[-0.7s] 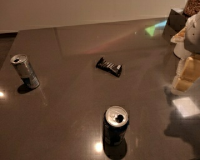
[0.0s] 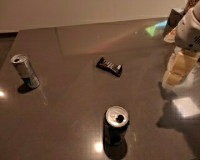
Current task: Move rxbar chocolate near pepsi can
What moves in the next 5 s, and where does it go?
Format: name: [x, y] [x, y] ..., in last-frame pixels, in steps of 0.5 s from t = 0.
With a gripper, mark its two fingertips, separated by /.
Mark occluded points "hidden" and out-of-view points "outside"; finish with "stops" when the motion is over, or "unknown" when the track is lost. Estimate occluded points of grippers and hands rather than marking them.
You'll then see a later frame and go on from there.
black wrapped chocolate bar: [109, 67] [109, 67] [109, 67] [109, 67] [109, 67] [109, 67] [109, 67] [109, 67] [109, 68] [113, 71] [119, 79]
robot gripper with tan fingers: [166, 87]/[164, 40] [150, 83]/[151, 41] [133, 79]/[138, 43] [123, 76]/[131, 44] [116, 76]/[125, 45] [110, 78]/[120, 49] [108, 78]/[116, 53] [107, 76]/[113, 58] [110, 73]/[112, 65] [116, 72]/[117, 68] [123, 79]/[122, 76]

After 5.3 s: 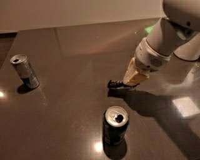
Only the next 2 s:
black wrapped chocolate bar: [123, 85] [125, 94] [126, 101] [126, 106] [127, 112]
robot gripper with tan fingers: [127, 85]/[125, 81] [130, 94]/[128, 90] [135, 105]/[128, 89] [140, 117]/[126, 83] [146, 129]/[124, 78]

